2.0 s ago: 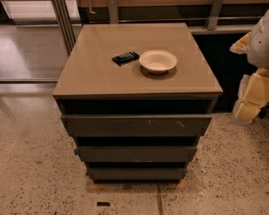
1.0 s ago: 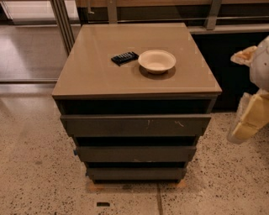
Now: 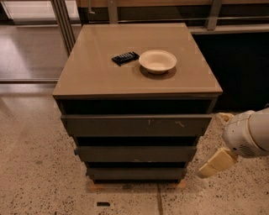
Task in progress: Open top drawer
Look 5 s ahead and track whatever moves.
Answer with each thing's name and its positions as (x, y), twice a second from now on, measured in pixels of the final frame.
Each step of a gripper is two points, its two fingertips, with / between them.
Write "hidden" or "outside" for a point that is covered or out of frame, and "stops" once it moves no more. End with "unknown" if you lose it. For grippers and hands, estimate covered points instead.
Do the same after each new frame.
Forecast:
white gripper with yellow fingers: (198, 174)/(217, 115) (198, 172)/(218, 116) (196, 167)/(219, 122) (200, 154)/(209, 134) (203, 144)/(204, 140) (203, 144)/(204, 141) (204, 143)/(205, 139) (204, 129)/(205, 126) (196, 126)/(197, 123) (188, 123)/(189, 121) (178, 118)/(178, 116)

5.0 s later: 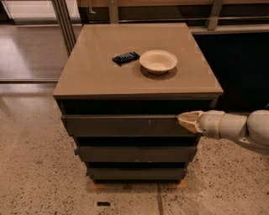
gray top drawer: (136, 122) (136, 122) (136, 122) (136, 122) (136, 123) (136, 124) (137, 124) (137, 126) (137, 128) (137, 131) (137, 134)
white gripper with yellow fingers: (178, 118)/(178, 116) (174, 113)/(174, 110) (173, 110)/(173, 107) (172, 111)/(172, 108) (172, 110)/(173, 108) (173, 111)/(173, 109) (174, 113)/(175, 110) (176, 115)/(176, 112) (178, 118)/(178, 116) (180, 122)/(180, 120) (182, 125)/(183, 123)

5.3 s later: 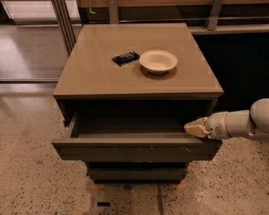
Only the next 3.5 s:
gray top drawer: (137, 136) (137, 136) (136, 139) (136, 143) (137, 147) stops
white gripper with yellow fingers: (184, 128)/(185, 126) (182, 129)/(182, 127) (181, 134)/(182, 132) (181, 139)/(182, 137) (182, 144)/(183, 142) (183, 141)/(184, 139) (181, 140)/(182, 137) (179, 139)/(180, 136)

